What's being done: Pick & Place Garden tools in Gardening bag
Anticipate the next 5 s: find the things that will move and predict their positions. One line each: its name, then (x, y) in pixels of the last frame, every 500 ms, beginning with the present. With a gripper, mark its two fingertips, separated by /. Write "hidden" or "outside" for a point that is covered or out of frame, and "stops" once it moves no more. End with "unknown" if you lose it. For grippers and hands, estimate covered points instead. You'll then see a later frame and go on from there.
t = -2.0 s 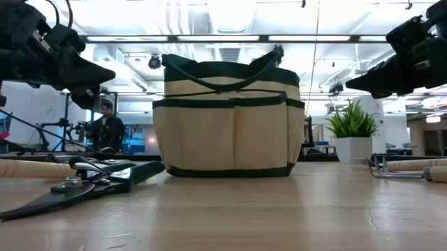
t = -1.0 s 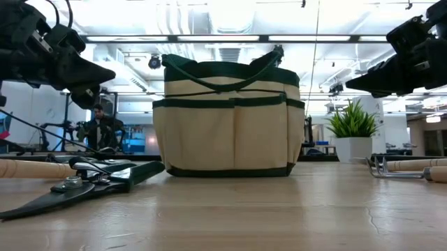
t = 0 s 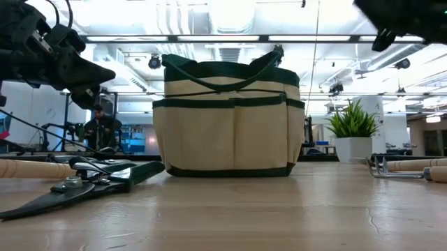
robot's right gripper: (351, 6)/(350, 6) (314, 62)/(314, 62) (281, 79)/(282, 80) (259, 107)/(268, 110) (259, 92)/(265, 96) (319, 21)/(321, 29) (432, 16)/(432, 27) outside outside outside outside

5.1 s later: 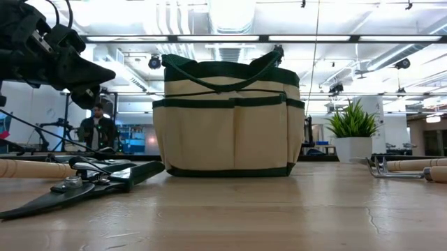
green spray bottle: hidden hidden hidden (437, 83) (333, 46) (312, 25) (307, 24) (300, 24) (284, 13) (272, 18) (261, 23)
robot's left gripper: (112, 87)/(112, 87) (112, 87)/(112, 87) (112, 87)/(112, 87) (112, 87)/(112, 87) (112, 87)/(112, 87) (112, 87)/(112, 87) (112, 87)/(112, 86) (120, 72)/(120, 71) (135, 23)/(132, 16) (175, 16)/(174, 9) (217, 12)/(218, 4)
robot's right gripper: outside outside outside outside (348, 0)/(348, 4) outside outside outside outside outside outside

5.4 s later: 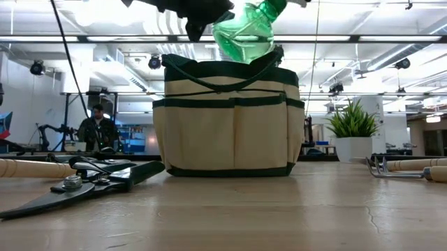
green spray bottle: (252, 27) (250, 39) (239, 45) (231, 44) (231, 44) (231, 44) (231, 43) (232, 41) (231, 40) (220, 43) (210, 45)
robot's left gripper: (233, 15)/(233, 7) (236, 15)/outside (242, 8)/outside (239, 13)/outside (240, 7)/outside (240, 2)/outside (240, 2)/outside (238, 10)/(237, 7) outside outside outside
robot's right gripper: outside (269, 4)/(269, 7) (253, 9)/(253, 12) (248, 5)/(248, 7) (247, 4)/(247, 7) (247, 4)/(247, 7) outside/(244, 6) outside/(263, 3) outside outside/(315, 8) (318, 3)/(318, 13)

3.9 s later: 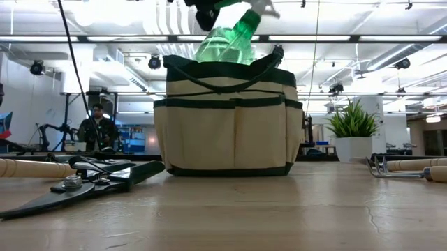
beige and green gardening bag: (228, 117) (228, 117) (228, 117) (223, 117) (210, 117) (198, 116) (192, 116) (188, 116) stops
green spray bottle: (233, 40) (222, 42) (212, 45) (202, 53) (189, 70) (174, 82) (170, 85) (173, 92) (176, 96) stops
robot's left gripper: outside outside outside (189, 20)/(188, 17) (168, 34)/(167, 31) (159, 51)/(158, 49) (157, 51)/(155, 48) (156, 53)/(152, 47) (159, 51)/(151, 39) (164, 29)/(153, 5) (152, 72)/(153, 56)
robot's right gripper: outside outside/(311, 4) (319, 4)/(319, 14) (316, 3)/(316, 12) (316, 3)/(317, 12) (316, 2)/(317, 12) (317, 3)/(318, 13) (318, 4)/(319, 14) (318, 4)/(319, 13) (287, 13)/(288, 23) (244, 53)/(244, 60)

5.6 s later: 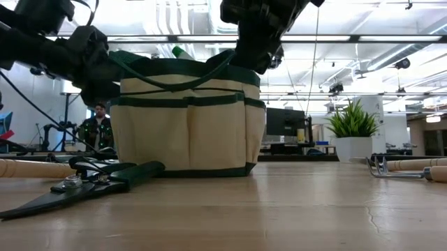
beige and green gardening bag: (188, 116) (188, 116) (188, 116) (186, 116) (185, 116) (185, 116) (185, 116) (193, 116) (212, 115) (248, 115) (250, 115)
green spray bottle: (176, 96) (176, 96) (172, 95) (166, 92) (170, 96) (171, 96) (171, 96) (179, 96) (198, 96) (233, 96) (234, 96)
robot's left gripper: (134, 94)/(135, 79) (135, 94)/(135, 79) (134, 94)/(135, 79) (125, 109)/(124, 92) (126, 107)/(125, 89) (126, 106)/(124, 88) (115, 116)/(104, 97) (131, 118)/(116, 102) (160, 117)/(147, 102) (195, 122)/(187, 108) (196, 118)/(189, 104)
robot's right gripper: (226, 74)/(226, 77) (228, 99)/(228, 100) (211, 90)/(211, 90) (200, 73)/(200, 73) (213, 79)/(213, 79) (203, 62)/(204, 69) (204, 62)/(205, 71) (205, 62)/(206, 70) (221, 60)/(222, 67) (253, 37)/(251, 48) (248, 53)/(247, 64)

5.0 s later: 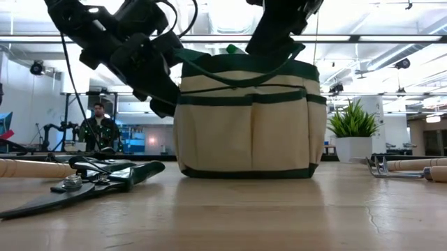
beige and green gardening bag: (250, 115) (250, 114) (249, 113) (247, 113) (245, 112) (247, 112) (242, 112) stops
green spray bottle: (234, 96) (233, 92) (232, 83) (223, 83) (212, 91) (217, 98) (213, 100) stops
robot's left gripper: (196, 118)/(189, 104) (196, 118)/(188, 104) (195, 118)/(188, 104) (196, 118)/(188, 104) (195, 119)/(187, 106) (196, 117)/(189, 104) (174, 108)/(167, 98) (156, 59)/(156, 59) (149, 10)/(149, 10) (154, 38)/(154, 38) (155, 41)/(155, 41)
robot's right gripper: (248, 53)/(247, 64) (243, 60)/(242, 65) (238, 41)/(237, 43) (220, 36)/(220, 38) (207, 50)/(207, 52) (206, 25)/(207, 36) (230, 19)/(231, 29) (256, 39)/(257, 45) (278, 26)/(279, 31) (261, 59)/(264, 62) (242, 91)/(251, 98)

